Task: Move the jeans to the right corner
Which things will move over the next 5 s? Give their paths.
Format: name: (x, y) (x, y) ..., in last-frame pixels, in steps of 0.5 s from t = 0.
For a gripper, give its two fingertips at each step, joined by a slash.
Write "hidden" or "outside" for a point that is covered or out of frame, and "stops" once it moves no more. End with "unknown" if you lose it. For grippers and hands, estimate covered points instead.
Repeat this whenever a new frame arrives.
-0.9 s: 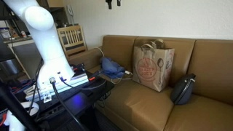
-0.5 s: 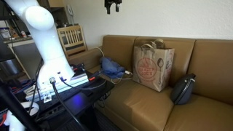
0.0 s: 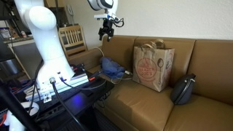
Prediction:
blue jeans: (112, 68) (112, 68) (112, 68) (112, 68) (112, 68) (112, 68) (112, 68) (109, 66) (107, 65) (105, 65) (102, 65)
robot gripper: (100, 40)/(108, 41) (100, 48)/(107, 51) (102, 53)/(108, 55) (104, 65)/(109, 68) (103, 71)/(109, 74) (107, 75)/(113, 77) (112, 77)/(116, 78) (109, 72)/(114, 70) (107, 69)/(112, 66) (105, 69)/(109, 65) (101, 68)/(104, 63)

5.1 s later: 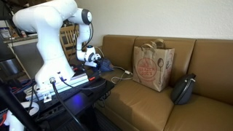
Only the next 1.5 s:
robot gripper: (100, 68)/(103, 63) (96, 64)/(98, 59) (93, 65)/(95, 60) (93, 65)/(96, 61)

